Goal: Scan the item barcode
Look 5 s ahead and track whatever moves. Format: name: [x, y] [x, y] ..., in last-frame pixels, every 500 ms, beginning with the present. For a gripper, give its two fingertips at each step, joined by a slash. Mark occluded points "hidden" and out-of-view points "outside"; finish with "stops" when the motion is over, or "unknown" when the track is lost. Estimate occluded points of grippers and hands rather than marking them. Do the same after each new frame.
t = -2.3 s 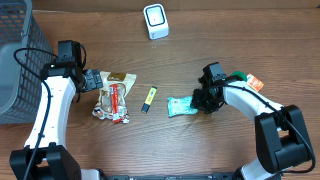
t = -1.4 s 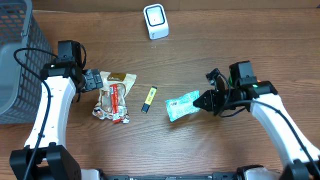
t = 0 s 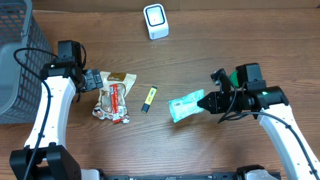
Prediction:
teal packet: [187, 105] [192, 53] [188, 12] hidden hidden [161, 10] [153, 17] [154, 21] hidden hidden [201, 87]
robot's right gripper: [199, 104]/[199, 104] [212, 45]/[212, 45] [185, 2]/[185, 2] outside [167, 5]/[167, 5] [166, 12]/[166, 12] [153, 23]/[153, 23] [153, 28]/[153, 28] [171, 23]/[171, 23] [196, 73]/[196, 72] [196, 69]/[209, 66]

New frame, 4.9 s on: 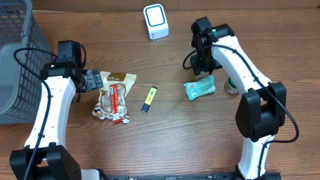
teal packet: [201, 87] [203, 89] [209, 92] [219, 91] hidden hidden hidden [222, 89] stops
yellow highlighter: [149, 100] [149, 100] [149, 100] [149, 100] [149, 100] hidden hidden hidden hidden [172, 95] hidden
robot's right gripper: [198, 72]/[211, 68] [184, 74]/[190, 74] [192, 92]/[199, 93] [204, 95]/[212, 94] [191, 88]/[199, 88] [133, 94]/[148, 93] [142, 104]/[150, 104] [157, 106]/[165, 106] [163, 107]/[171, 106] [171, 105]/[173, 104] [175, 98]/[178, 97]

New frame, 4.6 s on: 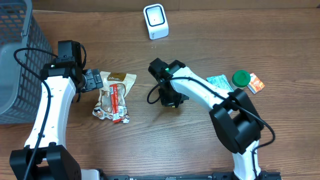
yellow highlighter: [172, 95] hidden [159, 99] [159, 99] [159, 99] [159, 99] [159, 99] hidden hidden [157, 11] hidden
robot's right gripper: [173, 104]/[175, 103] [174, 98]/[180, 96] [170, 99]/[184, 95] [163, 100]/[176, 98] [162, 102]/[174, 101] [156, 110]/[167, 108] [160, 109]/[167, 108] [170, 105]/[175, 104] [170, 86]/[174, 85] [167, 38]/[171, 37] [160, 23]/[163, 21]

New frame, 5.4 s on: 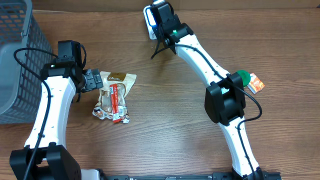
yellow highlighter: hidden hidden hidden [201, 38] [219, 74] [206, 86] [199, 92] stops
robot's right gripper: [165, 24]/[168, 23] [164, 32]/[167, 30] [167, 32]/[170, 30] [200, 45]/[204, 43] [218, 79]/[222, 78] [215, 93]/[227, 90] [198, 80]/[210, 78] [139, 88]/[150, 86] [114, 108]/[119, 107] [115, 116]/[122, 113] [117, 118]/[124, 116]

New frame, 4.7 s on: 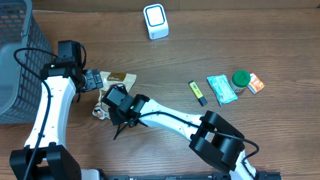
red stick packet: hidden [116, 102] [124, 100] [134, 100] [142, 95] [149, 61] hidden [165, 1] [166, 15] [167, 18] [172, 17]
robot's right gripper: [115, 116]/[122, 114] [118, 117]/[122, 116] [125, 115]/[125, 115] [146, 119]/[146, 119] [156, 112]/[156, 112] [165, 56]/[165, 56] outside [176, 7]/[176, 7] [178, 19]/[178, 19] [179, 22]/[179, 22] [183, 21]/[183, 21]

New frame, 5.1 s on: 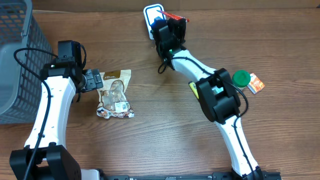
red stick packet: [173, 16] [187, 42] [201, 67] [205, 88] [205, 88] [205, 88] [205, 88] [205, 88] hidden hidden hidden
clear and tan snack bag: [115, 94] [115, 94] [115, 94] [115, 94] [115, 94] [115, 94] [119, 95] [143, 98] [147, 100] [151, 102] [154, 103]
robot's right gripper: [185, 20]/[185, 20] [198, 34]/[198, 34] [206, 77]/[207, 76] [195, 85]/[204, 81] [149, 82]/[157, 78] [114, 87]/[127, 78] [116, 86]/[130, 77] [151, 90]/[169, 85] [161, 98]/[180, 94] [159, 99]/[177, 96] [163, 104]/[169, 102]

